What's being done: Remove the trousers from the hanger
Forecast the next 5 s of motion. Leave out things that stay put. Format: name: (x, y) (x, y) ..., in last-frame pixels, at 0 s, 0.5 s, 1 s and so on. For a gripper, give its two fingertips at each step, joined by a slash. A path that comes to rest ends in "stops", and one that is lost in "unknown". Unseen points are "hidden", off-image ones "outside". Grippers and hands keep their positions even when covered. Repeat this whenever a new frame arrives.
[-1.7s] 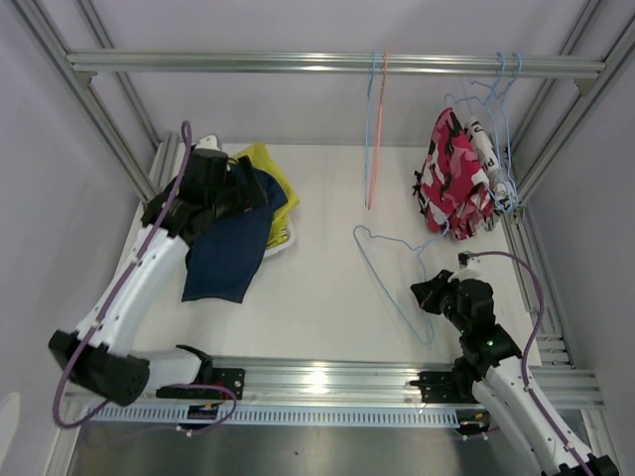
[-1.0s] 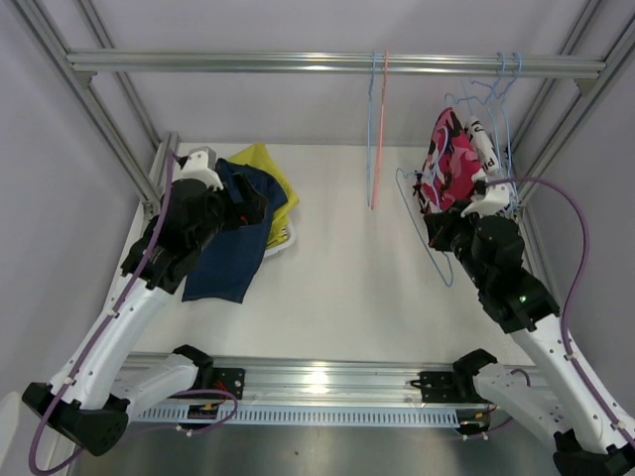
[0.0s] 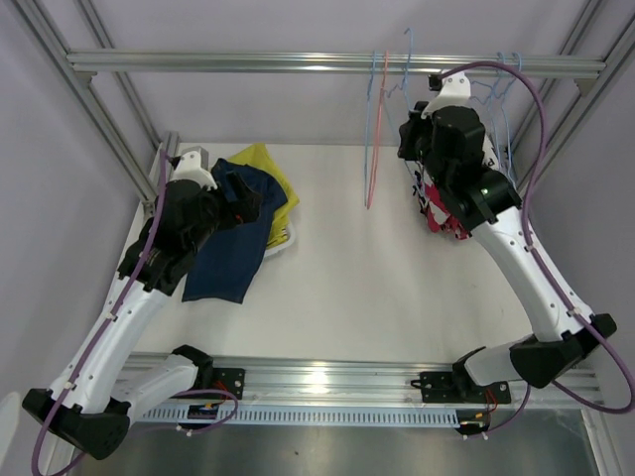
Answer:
light blue wire hanger: (405, 115) (397, 124) (392, 130) stops
robot's right gripper: (403, 127)/(403, 127) (384, 150)/(384, 150) (379, 164)/(399, 163) (455, 140)/(481, 144) (495, 129)/(520, 136) (484, 138)/(504, 142) (476, 151)/(488, 155) (477, 141)/(481, 143) (470, 147)/(472, 148) (469, 143)/(469, 143) (468, 142)/(468, 142)

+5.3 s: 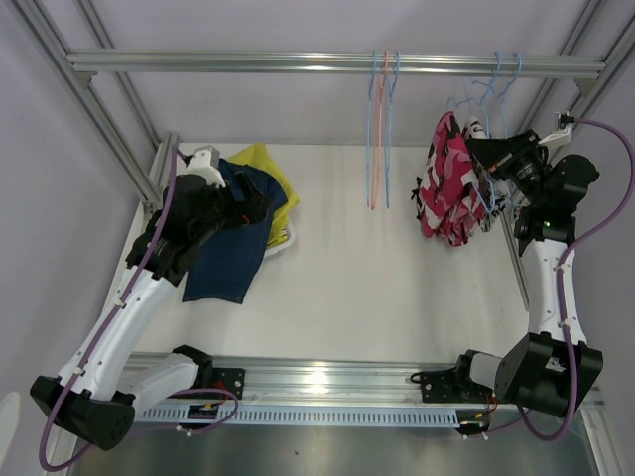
light blue wire hanger: (474, 132) (478, 126) (481, 117) (461, 133) (430, 182) (411, 205) (401, 213) (403, 212) (407, 211) stops
pink camouflage trousers: (449, 181) (449, 176) (450, 169) (440, 172) (404, 223) (389, 243) (387, 245) (388, 245) (390, 243) stops
robot's left gripper: (236, 206)/(269, 200) (238, 206)/(271, 201) (238, 206)/(271, 201) (240, 207)/(273, 204) (269, 219)/(303, 235) (314, 246)/(351, 267) (332, 244)/(371, 257) (346, 257)/(383, 261) (362, 260)/(400, 269) (353, 244)/(390, 251) (360, 240)/(397, 247)
robot's right gripper: (470, 139)/(470, 139) (473, 129)/(473, 129) (475, 121)/(475, 121) (458, 140)/(458, 140) (433, 192)/(433, 192) (417, 207)/(417, 207) (391, 216)/(391, 216) (396, 214)/(396, 214) (404, 213)/(404, 213) (407, 215)/(407, 215) (404, 219)/(404, 219)

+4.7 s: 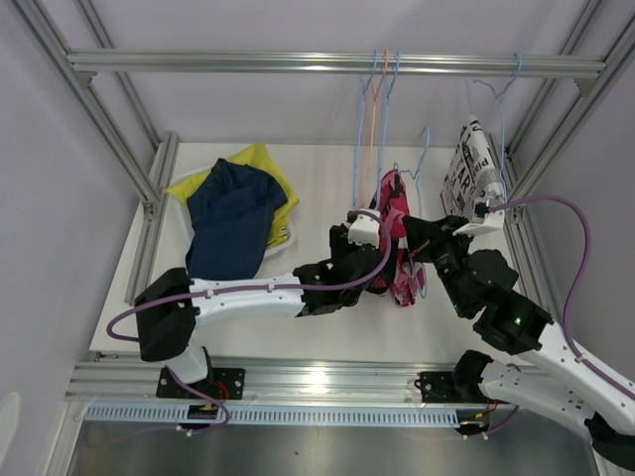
light blue wire hanger: (412, 211) (411, 214) (412, 218) (410, 224) (403, 232) (399, 242) (408, 264) (414, 268) stops
pink camouflage trousers: (393, 239) (389, 241) (385, 241) (382, 244) (381, 253) (375, 258) (346, 242) (287, 263) (204, 263) (217, 240) (249, 219)
pink wire hanger: (375, 130) (377, 130) (382, 130) (383, 130) (378, 130) (369, 128) (346, 118) (351, 118) (379, 128) (378, 130) (384, 130)
light blue wire hanger: (364, 129) (366, 129) (371, 129) (372, 129) (368, 129) (362, 127) (348, 119) (353, 120) (372, 127) stops
robot's left gripper: (353, 242)/(390, 249) (364, 238)/(400, 246) (385, 234)/(396, 237) (393, 233)/(393, 233) (389, 233)/(390, 234) (375, 226)/(375, 226) (331, 205)/(331, 205) (272, 217)/(272, 217) (178, 218)/(179, 218) (171, 195)/(172, 195) (208, 171)/(208, 171)
robot's right gripper: (406, 216)/(406, 216) (402, 220)/(402, 220) (400, 222)/(400, 222) (403, 227)/(403, 227) (398, 236)/(398, 236) (407, 250)/(407, 250) (411, 269)/(411, 269) (415, 276)/(415, 276) stops

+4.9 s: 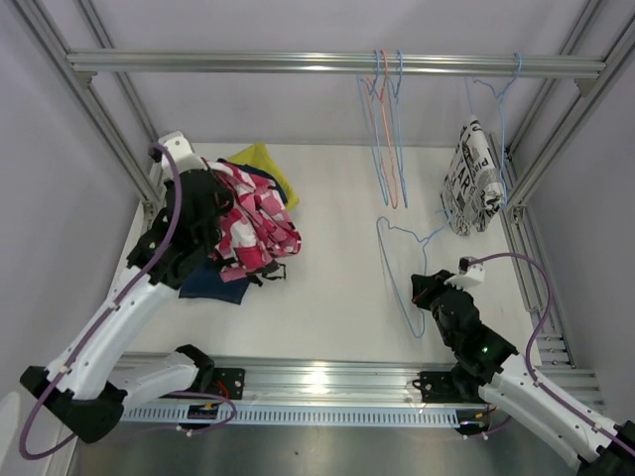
light blue wire hanger: (411, 269) (411, 269) (411, 269) (413, 271) (413, 272) (414, 273) (417, 270) (420, 246) (424, 189) (425, 140) (410, 125)
pink camouflage trousers: (249, 220) (246, 210) (243, 203) stops
robot's left gripper: (208, 172)/(208, 172) (203, 160)/(203, 160) (207, 158)/(208, 158) (206, 175)/(224, 162) (201, 175)/(227, 157) (225, 220)/(248, 204) (228, 205)/(253, 188) (247, 203)/(274, 192) (232, 195)/(264, 189) (227, 195)/(258, 188) (238, 192)/(241, 191)
robot's right gripper: (414, 275)/(414, 275) (414, 276)/(414, 276) (414, 276)/(414, 276) (418, 278)/(418, 278) (416, 280)/(416, 280) (417, 281)/(417, 281) (420, 275)/(420, 275) (423, 258)/(423, 258) (425, 200)/(425, 200) (429, 149)/(429, 149) (413, 129)/(413, 129)

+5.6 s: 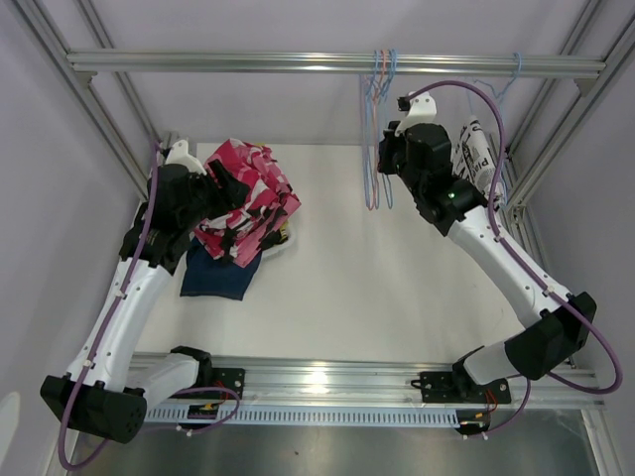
black-and-white newsprint trousers: (473, 178) (473, 178) (473, 178) (473, 178) (470, 179) (465, 179) (460, 182) (455, 183) (453, 184) (444, 186) (447, 194)
light blue wire hanger: (494, 131) (494, 131) (494, 131) (494, 131) (494, 131) (491, 130) (489, 129) (486, 128) stops
robot's left gripper: (227, 194)/(248, 187) (226, 195)/(251, 186) (227, 196)/(252, 186) (232, 198)/(257, 189) stops
robot's right gripper: (379, 145)/(379, 145) (378, 145)/(393, 144) (453, 128)/(479, 130) (504, 132)/(528, 142) (479, 146)/(499, 154) (458, 148)/(472, 154) (463, 141)/(470, 144) (468, 144)/(468, 144) (469, 139)/(469, 139) stops

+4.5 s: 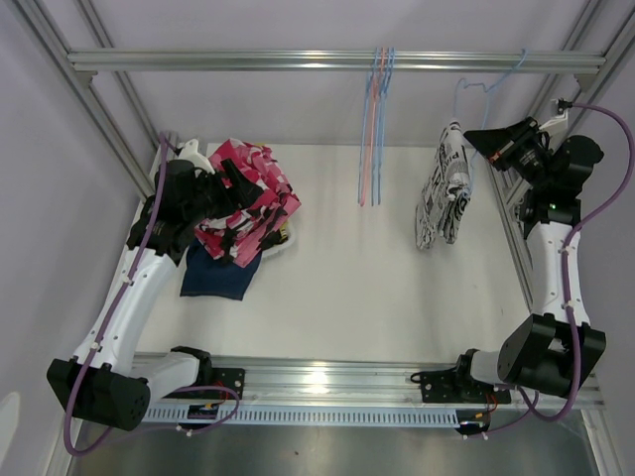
black-and-white newsprint trousers: (443, 186) (447, 194) (457, 190) (456, 193) (428, 218) (408, 237) (411, 235) (411, 227) (418, 230) stops
light blue wire hanger: (479, 123) (483, 127) (487, 123) (475, 127) (441, 149) (419, 171) (422, 181) (431, 187) (442, 197) (446, 202) (446, 205)
robot's left gripper: (236, 198)/(261, 189) (236, 198)/(261, 189) (236, 198)/(261, 189) (252, 201)/(279, 198) (291, 213)/(324, 229) (360, 241)/(395, 268) (381, 232)/(417, 259) (397, 236)/(431, 263) (392, 227)/(416, 243) (404, 240)/(427, 258) (404, 240)/(426, 257)
robot's right gripper: (468, 131)/(468, 131) (472, 135)/(472, 135) (485, 130)/(485, 130) (479, 140)/(479, 140) (436, 163)/(436, 163) (415, 184)/(415, 184) (426, 191)/(426, 191) (434, 196)/(434, 196) (447, 207)/(447, 207) (447, 209)/(447, 209) (447, 212)/(447, 212)

